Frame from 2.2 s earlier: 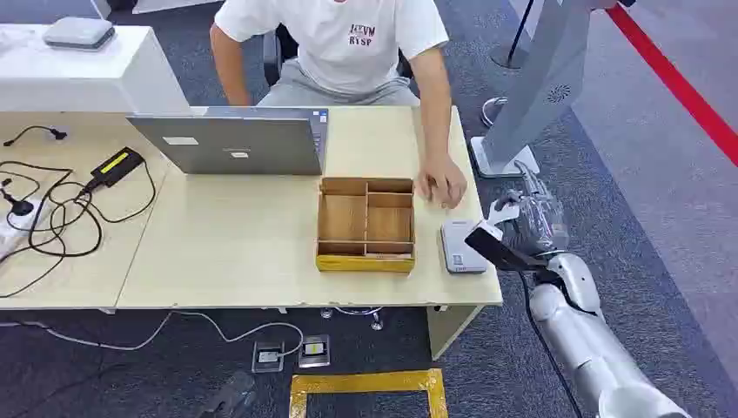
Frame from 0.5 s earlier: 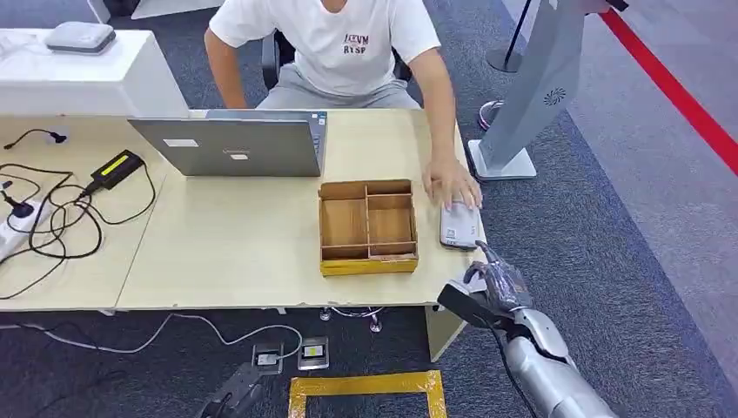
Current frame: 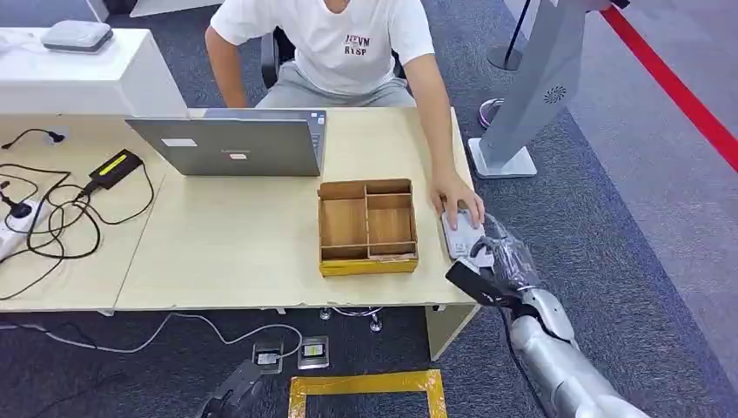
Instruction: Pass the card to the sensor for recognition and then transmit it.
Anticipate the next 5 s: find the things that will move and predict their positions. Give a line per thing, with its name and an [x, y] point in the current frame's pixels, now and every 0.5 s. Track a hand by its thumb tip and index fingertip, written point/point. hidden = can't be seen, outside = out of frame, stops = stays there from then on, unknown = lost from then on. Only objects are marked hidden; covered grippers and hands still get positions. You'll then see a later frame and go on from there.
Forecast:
cardboard organizer box: [368, 227] [368, 229] [390, 226] stops
white card: [481, 256] [504, 182] [480, 151] [451, 147] [433, 156] [425, 164] [414, 159] [405, 154] stops
tan patterned card: [392, 257] [391, 260] [414, 257] [420, 255] stops
right robot hand: [474, 261]/[472, 253] [496, 187]/[492, 177] [471, 157]/[465, 149] [443, 152]/[436, 144] [427, 162]/[419, 154] [426, 169]/[416, 159] [431, 172]/[430, 133] [439, 165]/[448, 96] [458, 119]/[476, 44] [469, 46]/[514, 0] [423, 137]/[449, 67]
left robot hand: [261, 383]/[249, 361] [262, 385]/[250, 363] [264, 384]/[252, 362] [267, 379]/[256, 357] [265, 381]/[254, 359] [265, 383]/[254, 362] [255, 397]/[243, 376] [244, 410]/[233, 389] outside [170, 406]/[159, 383] [170, 398]/[159, 375]
human hand on the right: [439, 212]/[453, 229] [401, 194]/[417, 221] [416, 176]/[445, 207] [425, 145]/[428, 156] [423, 142]/[415, 153] [418, 149]/[405, 162] [419, 143]/[404, 153] [419, 144]/[412, 154] [421, 179]/[448, 200] [446, 193]/[480, 203] [444, 195]/[475, 209]

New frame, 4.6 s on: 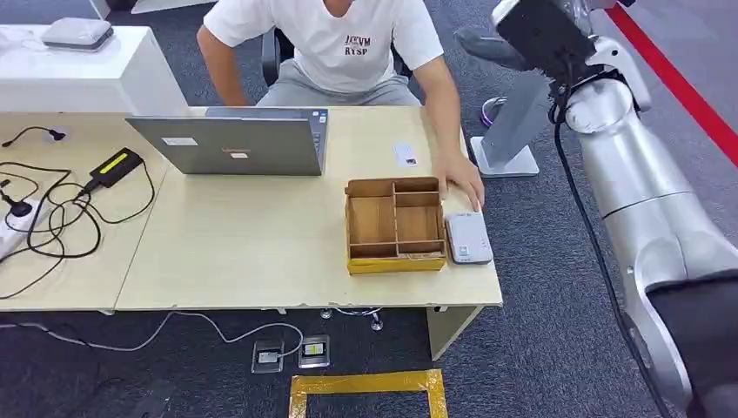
right robot hand: [457, 33]/[513, 0] [415, 163]/[434, 83] [424, 195]/[450, 107] [433, 205]/[459, 117] [435, 241]/[450, 162] [432, 250]/[447, 178] [429, 251]/[447, 184] [427, 253]/[445, 189] [427, 256]/[440, 195] [427, 260]/[435, 200] [427, 258]/[432, 197]
left robot hand: [170, 406]/[159, 383] [170, 396]/[159, 373] [179, 392]/[168, 370] [186, 392]/[176, 370] [190, 391]/[181, 368] [191, 393]/[182, 370] stops

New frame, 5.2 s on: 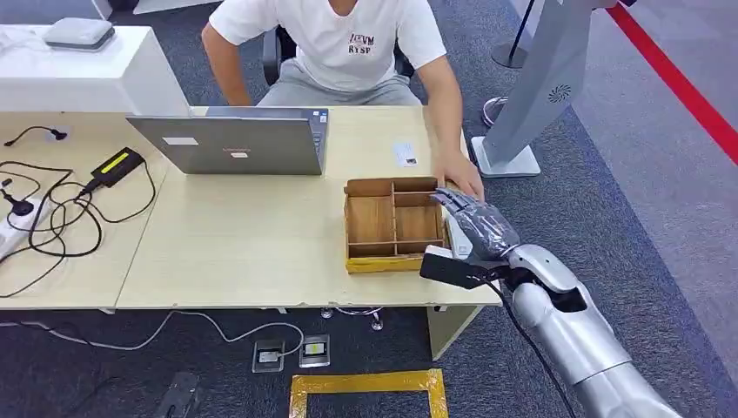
right robot hand: [427, 256]/[431, 194] [445, 242]/[446, 177] [415, 263]/[414, 192] [396, 277]/[392, 203] [382, 286]/[378, 213] [369, 294]/[363, 223] [367, 301]/[366, 234] [372, 295]/[380, 230] [385, 286]/[399, 225] [394, 281]/[412, 223] [403, 278]/[425, 221]
left robot hand: [195, 396]/[186, 373] [199, 391]/[190, 368] [206, 382]/[196, 358] [208, 379]/[198, 356] [207, 381]/[198, 359] [205, 383]/[197, 361] [205, 388]/[196, 366] [207, 388]/[197, 366] [207, 391]/[198, 369] [209, 389]/[201, 367] [212, 385]/[204, 363]

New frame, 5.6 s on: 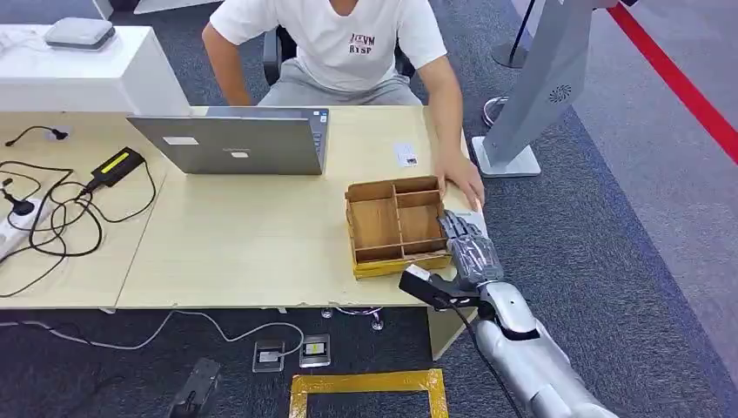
right robot hand: [413, 274]/[439, 219] [405, 272]/[427, 215] [398, 270]/[415, 211] [393, 268]/[405, 208] [395, 267]/[409, 208] [398, 267]/[412, 208] [402, 266]/[416, 208] [405, 266]/[420, 209] [409, 266]/[425, 209] [413, 264]/[422, 224] [417, 262]/[419, 243]

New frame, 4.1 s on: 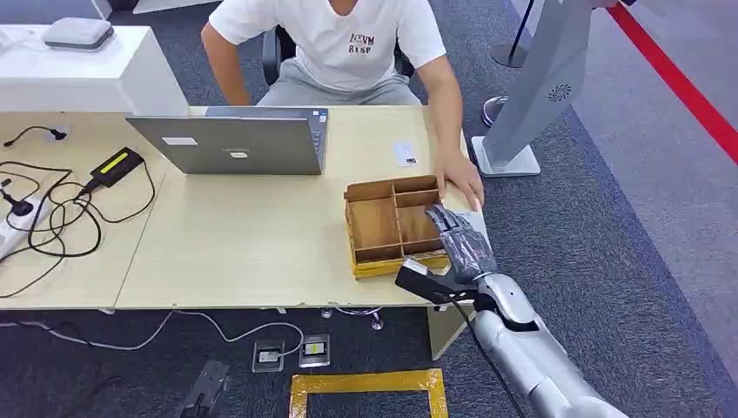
tan patterned card: [427, 255] [428, 253] [429, 251] [433, 237] [440, 215] [453, 182] [494, 107] [509, 62] [494, 67] [485, 74] [426, 138]
right robot hand: [409, 266]/[426, 209] [414, 264]/[422, 228] [418, 262]/[418, 247] [425, 247]/[423, 238] [434, 224]/[434, 212] [450, 191]/[451, 175] [489, 119]/[493, 97] [507, 74]/[509, 50] [496, 75]/[496, 55] [492, 85]/[492, 58] [489, 91]/[501, 25]
left robot hand: [225, 382]/[217, 361] [225, 381]/[217, 360] [226, 380]/[217, 359] [227, 379]/[218, 358] [230, 378]/[219, 357] [233, 375]/[221, 354] [236, 366]/[225, 344] [237, 359]/[226, 337] stops
human hand on the right: [442, 196]/[475, 209] [442, 195]/[475, 209] [442, 194]/[475, 209] [441, 192]/[473, 207] [440, 189]/[470, 204] [445, 175]/[470, 191] [475, 113]/[486, 138] [496, 69]/[498, 95] [496, 61]/[498, 80] [490, 68]/[488, 85] [434, 129]/[432, 143]

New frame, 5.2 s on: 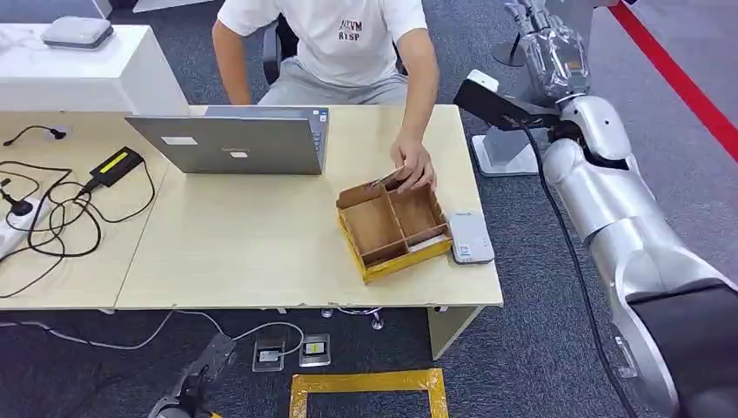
tan patterned card: [390, 179] [390, 170] [413, 154] [427, 134] [413, 164] [412, 229] [409, 237] [415, 241] stops
right robot hand: [489, 92]/[507, 6] [576, 84]/[623, 8] outside outside outside outside outside outside outside outside outside
left robot hand: [235, 357]/[224, 335] [229, 363]/[217, 341] [207, 382]/[196, 360] [187, 402]/[177, 381] [186, 408]/[173, 388] [184, 409]/[170, 391] [181, 409]/[167, 390] [174, 408]/[160, 389] [163, 400]/[151, 378] [140, 385]/[127, 363] [115, 379]/[100, 358]
human hand on the right: [397, 167]/[398, 180] [402, 158]/[401, 173] [416, 148]/[413, 159] [423, 139]/[422, 149] [425, 168]/[434, 182] [440, 207]/[449, 226] [437, 200]/[438, 217] [435, 192]/[443, 211] [434, 193]/[441, 212] [439, 195]/[441, 216] [446, 205]/[461, 222]
human hand on the left: outside outside outside [353, 87]/[360, 98] [408, 155]/[417, 161] [414, 220]/[424, 229] [414, 227]/[424, 236] [419, 234]/[429, 245] [415, 237]/[426, 247] [417, 238]/[427, 253] [432, 223]/[427, 235]

